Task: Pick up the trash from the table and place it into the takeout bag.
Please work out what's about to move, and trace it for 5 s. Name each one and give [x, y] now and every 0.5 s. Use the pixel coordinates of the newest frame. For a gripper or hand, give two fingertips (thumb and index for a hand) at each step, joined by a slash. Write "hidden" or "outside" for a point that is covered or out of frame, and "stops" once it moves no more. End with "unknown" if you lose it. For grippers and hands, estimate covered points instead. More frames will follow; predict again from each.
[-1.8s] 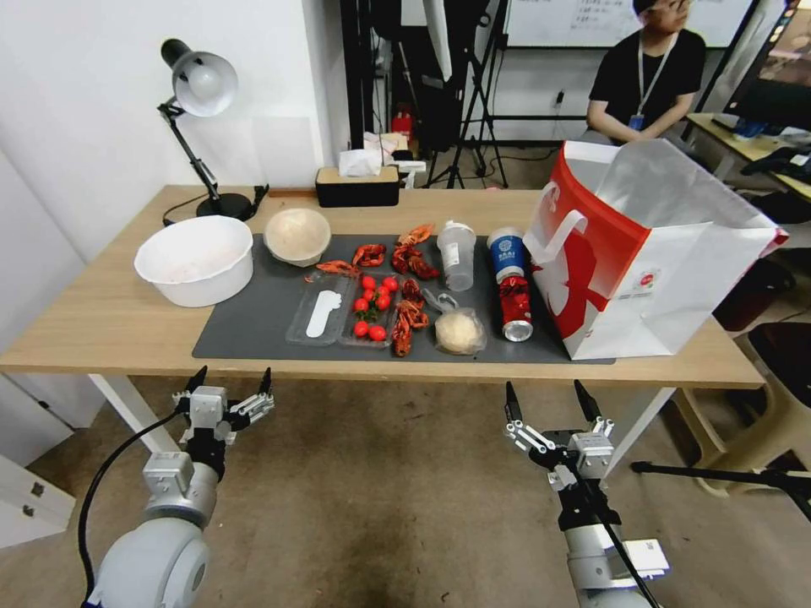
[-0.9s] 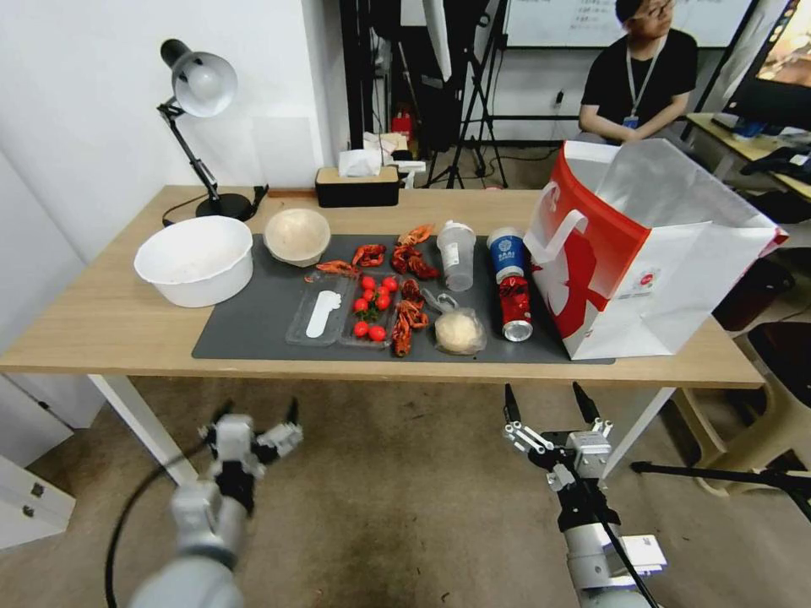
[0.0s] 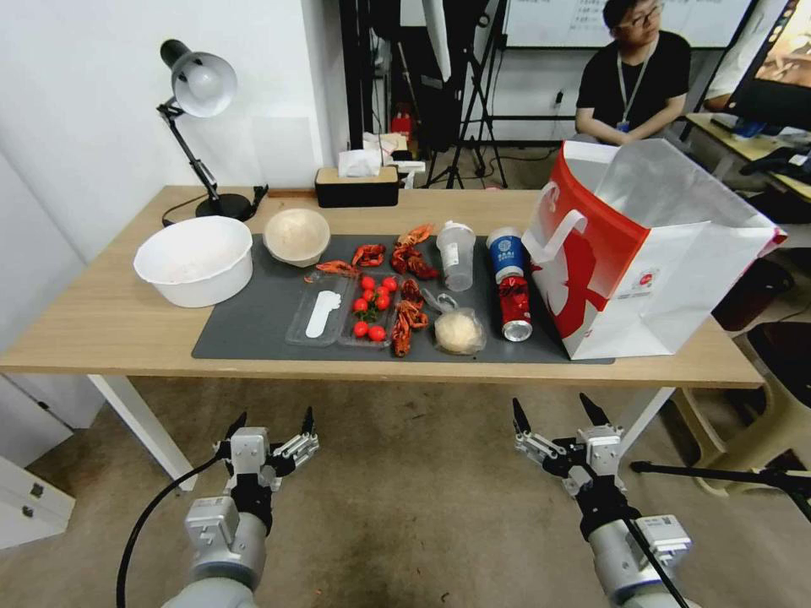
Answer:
bun in clear plastic bag: [457, 328] [457, 328] [457, 328] [457, 328] [457, 327] [459, 326] [465, 265] [661, 128] [670, 172] hidden hidden
robot's left gripper: [250, 416]/[312, 410] [253, 401]/[313, 398] [245, 402]/[306, 398] [235, 406]/[297, 400] [235, 409]/[297, 403] [234, 409]/[296, 402] [234, 408]/[297, 401] [228, 404]/[292, 398] [235, 408]/[298, 402] stops
robot's right gripper: [587, 396]/[521, 399] [566, 367]/[503, 380] [523, 316]/[470, 331] [490, 312]/[441, 325] [480, 322]/[437, 332] [469, 329]/[451, 333] [477, 260]/[474, 261] [678, 131]/[674, 131] [700, 171]/[667, 171] [719, 182]/[643, 186] [717, 196]/[640, 200]

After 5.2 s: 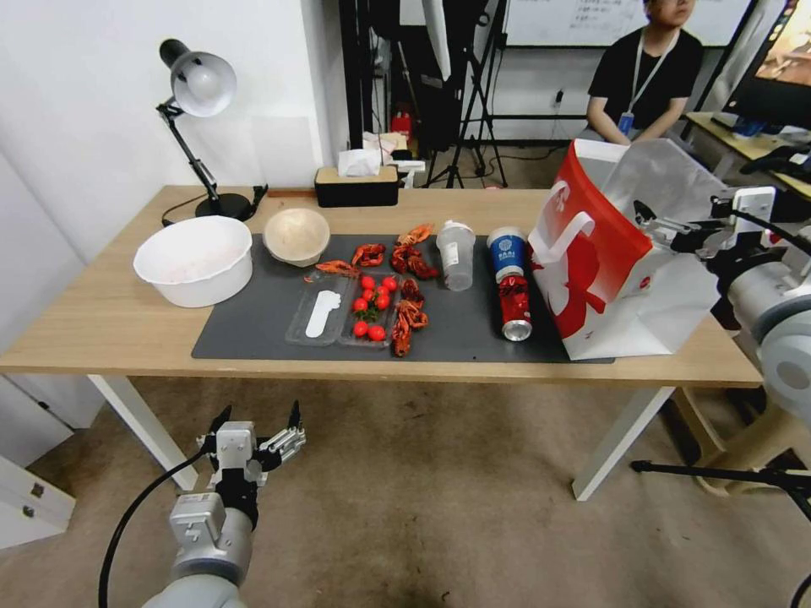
red soda can: [514, 308] [514, 308] [514, 308] [514, 308] [514, 308] [514, 308] [514, 308] [514, 308] [514, 304] [531, 286] [622, 222]
robot's right gripper: [717, 194]/[641, 198] [711, 162]/[633, 166] [679, 175]/[606, 184] [609, 238]/[542, 265] [620, 366]/[555, 370] [565, 348]/[504, 355] [546, 313]/[490, 311] [541, 318]/[489, 312] [521, 318]/[494, 314] [521, 294]/[492, 294] [569, 192]/[531, 199]

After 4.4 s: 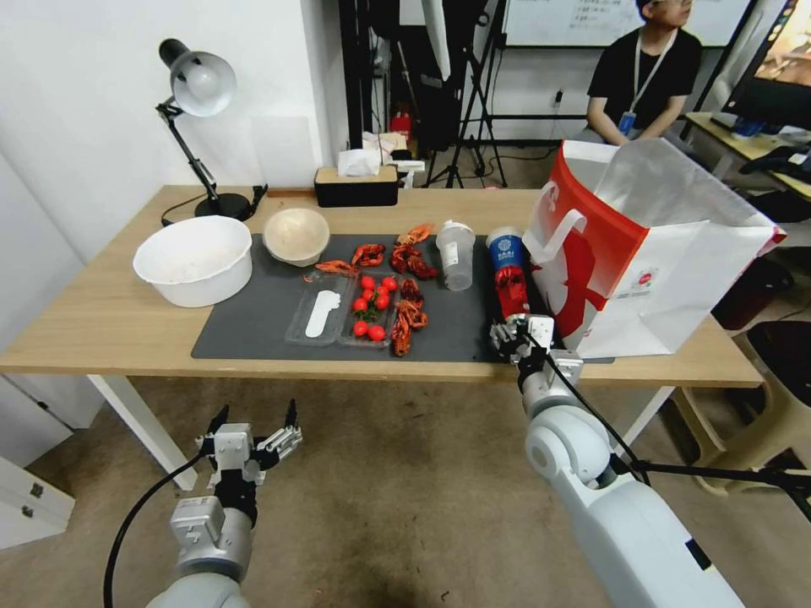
red soda can: [513, 299] [603, 235] [694, 170] hidden hidden hidden hidden hidden hidden hidden hidden
robot's right gripper: [525, 307]/[497, 305] [542, 213]/[507, 221] [701, 152]/[655, 152] [762, 182]/[686, 174] [695, 178]/[620, 177] [612, 242]/[546, 252] [605, 370]/[543, 372] [596, 394]/[536, 393] [557, 352]/[498, 356] [516, 285]/[458, 289] [515, 270]/[461, 268]

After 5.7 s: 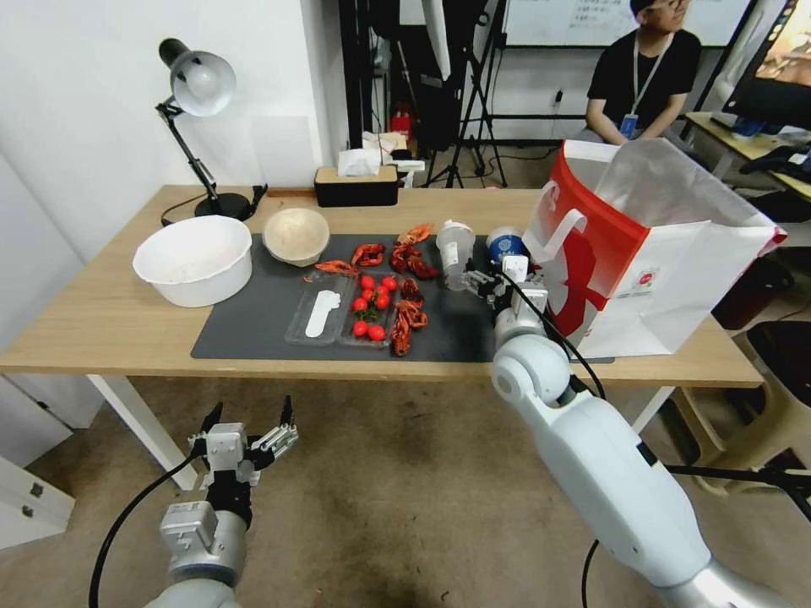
blue paper cup: [506, 255] [506, 255] [506, 255] [506, 255] [506, 254] [506, 254] [506, 254] [505, 253] [504, 251] [508, 244] [511, 216]
human hand on the left: outside [646, 89]/[654, 92] [630, 74]/[633, 70] [616, 66]/[616, 58] [611, 68]/[611, 61] [609, 68]/[610, 61] [606, 68]/[608, 61] [606, 69]/[607, 61] [606, 70]/[607, 62] [600, 70]/[601, 62] [598, 71]/[599, 63]
robot's right gripper: [523, 261]/[471, 258] [527, 260]/[477, 254] [532, 263]/[483, 256] [521, 266]/[473, 260] [524, 268]/[476, 261] [526, 269]/[479, 262] [527, 270]/[480, 263] [524, 268]/[478, 261] [515, 267]/[481, 262] [510, 266]/[501, 264] [519, 228]/[516, 228]

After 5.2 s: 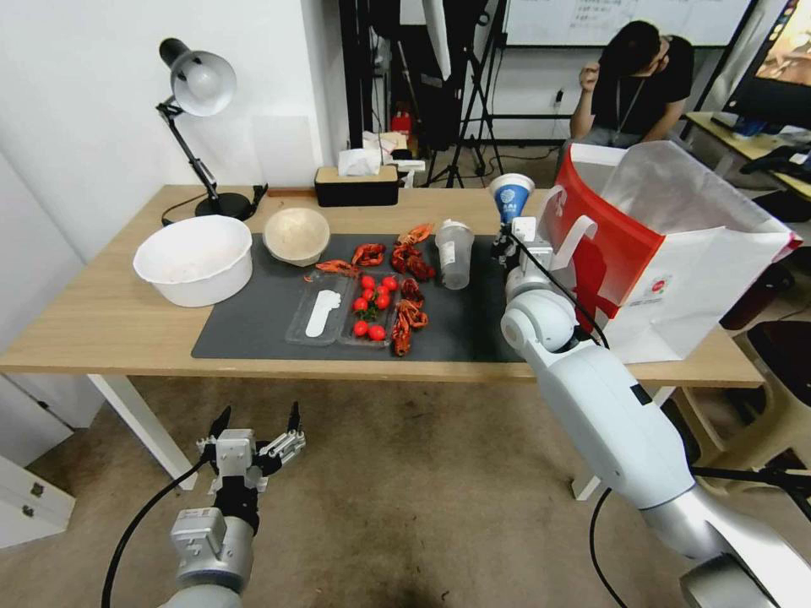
blue paper cup: [512, 205] [569, 152] [626, 98] [667, 83] [679, 117] hidden hidden hidden hidden hidden hidden
robot's right gripper: [510, 218]/[507, 218] [469, 206]/[465, 207] [494, 132]/[490, 133] [681, 118]/[676, 117] [702, 141]/[653, 138] [701, 138]/[620, 136] [596, 172]/[528, 179] [605, 272]/[538, 273] [624, 356]/[555, 350] [626, 369]/[557, 362] [606, 367]/[539, 363]

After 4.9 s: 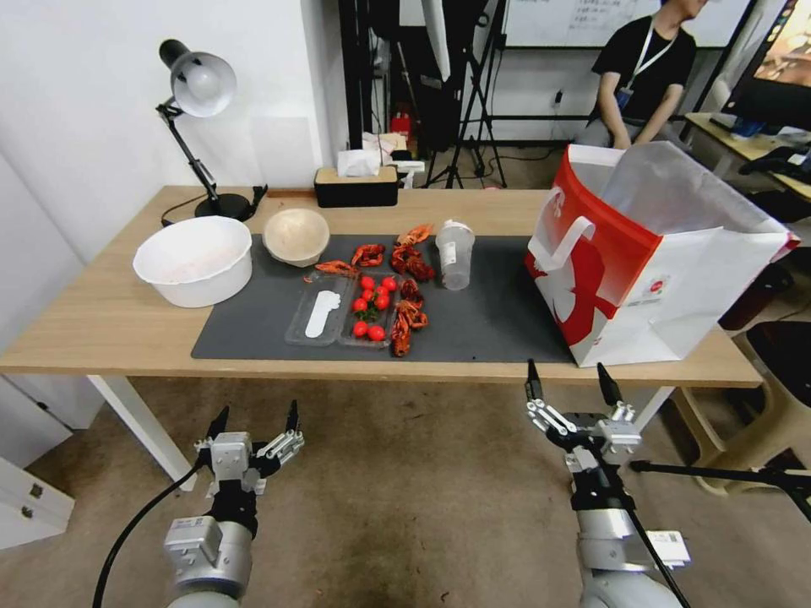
clear plastic cup with lid: [455, 255] [455, 255] [455, 255] [455, 255] [455, 255] [456, 254] [457, 254] [462, 247] [481, 215] [499, 184] [513, 158]
robot's right gripper: [607, 367]/[540, 363] [557, 333]/[496, 336] [492, 270]/[439, 275] [480, 245]/[430, 245] [478, 247]/[430, 249] [480, 260]/[434, 261] [478, 268]/[432, 269] [472, 269]/[446, 269] [482, 261]/[456, 261] [513, 217]/[482, 220] [543, 175]/[507, 179]

